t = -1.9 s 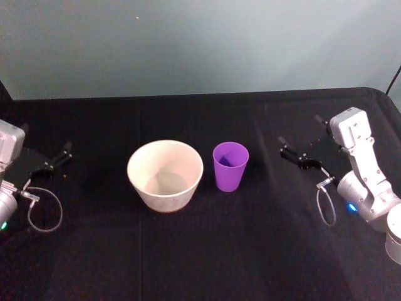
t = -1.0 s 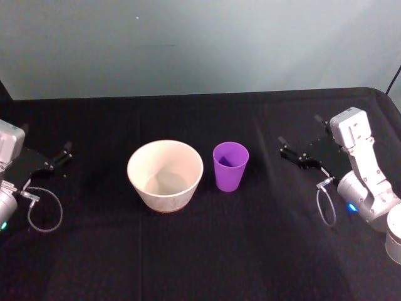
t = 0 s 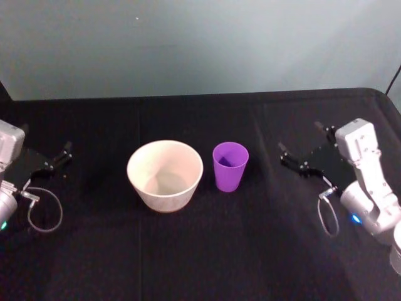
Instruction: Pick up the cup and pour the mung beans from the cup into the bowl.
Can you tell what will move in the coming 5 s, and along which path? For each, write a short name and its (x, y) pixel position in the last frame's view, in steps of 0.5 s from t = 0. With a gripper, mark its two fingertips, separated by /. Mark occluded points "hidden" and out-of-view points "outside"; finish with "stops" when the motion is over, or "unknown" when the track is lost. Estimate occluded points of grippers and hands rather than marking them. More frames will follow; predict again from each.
purple plastic cup: (230, 166) (230, 166) (230, 166) (230, 166) (229, 166) (230, 166) (230, 166) (230, 165) (230, 165) (232, 155) (249, 112)
robot's right gripper: (282, 149)/(316, 127) (279, 183)/(308, 160) (248, 196)/(274, 171) (226, 187)/(253, 164) (218, 181)/(246, 158) (216, 175)/(244, 154) (212, 171)/(240, 151) (213, 170)/(239, 151) (215, 168)/(236, 153) (216, 161)/(237, 146) (232, 116)/(257, 100)

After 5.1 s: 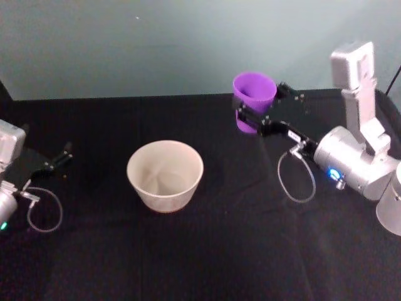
purple plastic cup: (253, 102) (264, 72) stops
robot's right gripper: (236, 102)/(262, 86) (244, 73)/(272, 56) stops

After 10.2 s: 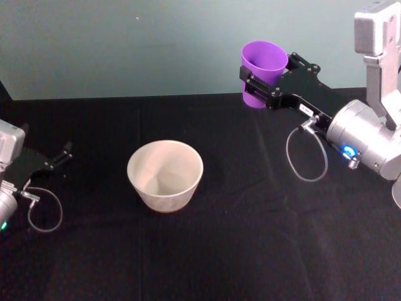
purple plastic cup: (263, 73) (263, 73) (263, 73) (257, 66) (242, 65) (223, 76) (208, 94) (203, 111) (204, 119) (205, 122) (202, 125)
green mung beans: hidden hidden hidden hidden hidden hidden (215, 97) (208, 114) (204, 127) (200, 134) (186, 154)
robot's right gripper: (243, 75)/(271, 58) (243, 75)/(271, 58) (243, 75)/(271, 58) (241, 72)/(269, 55) (223, 65)/(250, 49) (212, 84)/(235, 62) (200, 107)/(213, 77) (197, 125)/(201, 96) (199, 134)/(198, 106) (200, 136)/(195, 111) (198, 139)/(190, 117)

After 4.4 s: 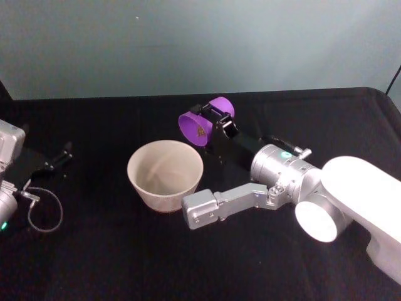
purple plastic cup: (206, 121) (203, 124) (200, 127) (201, 124) (203, 116) (205, 109) (226, 87) (241, 80) (244, 83) (246, 87) (247, 104)
green mung beans: (202, 130) (189, 150) (176, 169) (169, 178) (168, 180) stops
robot's right gripper: (200, 136)/(196, 110) (198, 139)/(190, 116) (197, 142)/(188, 121) (197, 142)/(186, 123) (199, 131)/(185, 116) (201, 122)/(186, 108) (216, 99)/(232, 69) (230, 87)/(253, 67) (229, 90)/(253, 70) (230, 88)/(254, 69) (234, 108)/(257, 91)

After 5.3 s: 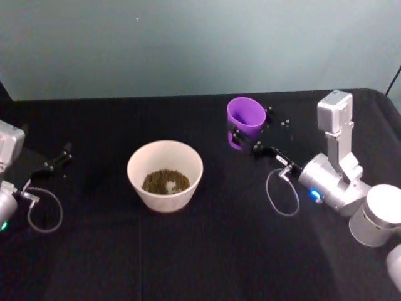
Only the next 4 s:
purple plastic cup: (245, 123) (237, 142) (234, 150) (231, 157) (232, 161) stops
robot's right gripper: (229, 127)/(251, 111) (222, 146)/(242, 130) (219, 160)/(238, 144) (217, 162)/(237, 145) (215, 165)/(241, 142) (218, 153)/(247, 129) (272, 123)/(310, 112) (291, 122)/(331, 116) (291, 122)/(331, 115)

